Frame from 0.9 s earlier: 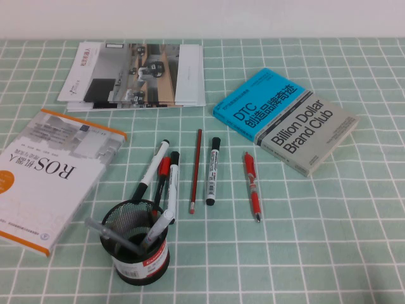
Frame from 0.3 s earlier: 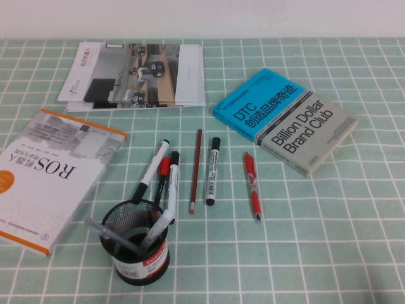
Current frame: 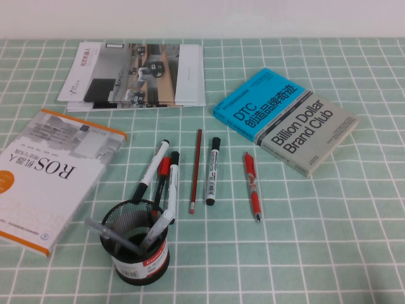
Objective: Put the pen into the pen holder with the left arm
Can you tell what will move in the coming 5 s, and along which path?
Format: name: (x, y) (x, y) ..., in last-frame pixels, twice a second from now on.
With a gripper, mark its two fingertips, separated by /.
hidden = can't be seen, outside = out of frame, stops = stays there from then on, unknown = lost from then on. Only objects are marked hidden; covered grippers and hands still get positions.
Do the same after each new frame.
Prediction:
white marker with black cap: (150, 172) (150, 172) (150, 172) (150, 172) (150, 172) (150, 172) (150, 172) (150, 172) (147, 172) (148, 135) (111, 99)
robot's left gripper: outside outside outside outside (36, 178)/(36, 178) (110, 139)/(110, 139) (147, 148)/(147, 148) (142, 164)/(157, 169) (144, 169)/(154, 173) (146, 150)/(152, 152) (116, 93)/(125, 96)

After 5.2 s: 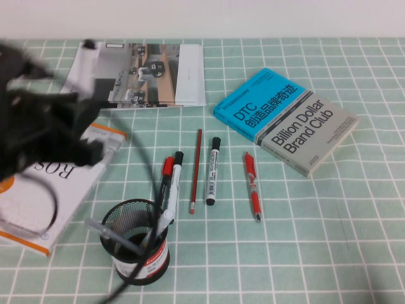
white marker with black cap: (85, 91) (108, 135) (130, 179) (137, 193) (141, 207) (140, 222) (140, 228) stops
grey pen: (118, 239) (118, 239) (118, 239) hidden hidden (125, 227) stops
translucent white pen: (151, 237) (151, 237) (151, 237) (151, 237) (150, 235) (149, 228) stops
robot's left gripper: (83, 103)/(92, 106) (76, 155)/(85, 158) (129, 178)/(137, 182) (140, 199)/(148, 203) (134, 197)/(153, 206) (120, 189)/(125, 192) (57, 221)/(57, 222) (52, 243)/(52, 243) outside outside outside

